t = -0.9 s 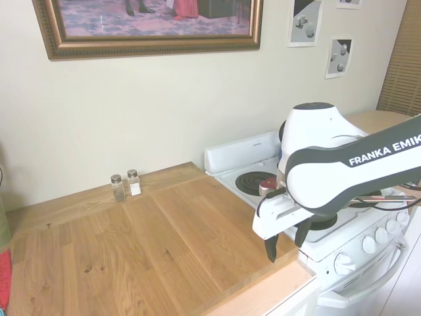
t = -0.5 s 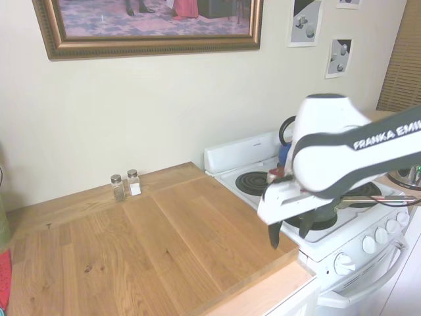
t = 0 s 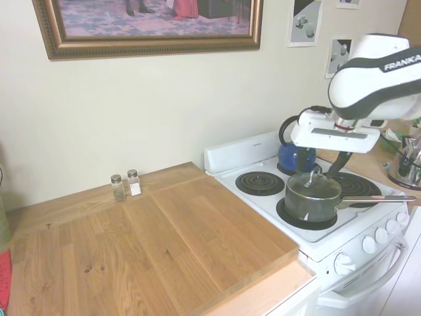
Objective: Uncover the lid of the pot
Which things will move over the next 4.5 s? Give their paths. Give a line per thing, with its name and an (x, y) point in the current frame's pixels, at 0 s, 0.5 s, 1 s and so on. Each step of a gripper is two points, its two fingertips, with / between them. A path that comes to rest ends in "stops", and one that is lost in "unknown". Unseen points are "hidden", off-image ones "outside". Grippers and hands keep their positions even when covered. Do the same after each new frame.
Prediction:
glass pot lid: (314, 185) (314, 185) (313, 184) (313, 184) (313, 183) (317, 171) (263, 189) (235, 216) (230, 226) (230, 230)
robot gripper: (299, 173)/(328, 178) (294, 166)/(323, 172) (299, 167)/(319, 173) (304, 169)/(318, 172) (310, 170)/(317, 172) (315, 158)/(320, 158) (261, 175)/(265, 174) (233, 204)/(237, 202) (229, 214)/(233, 213) (229, 218)/(234, 217)

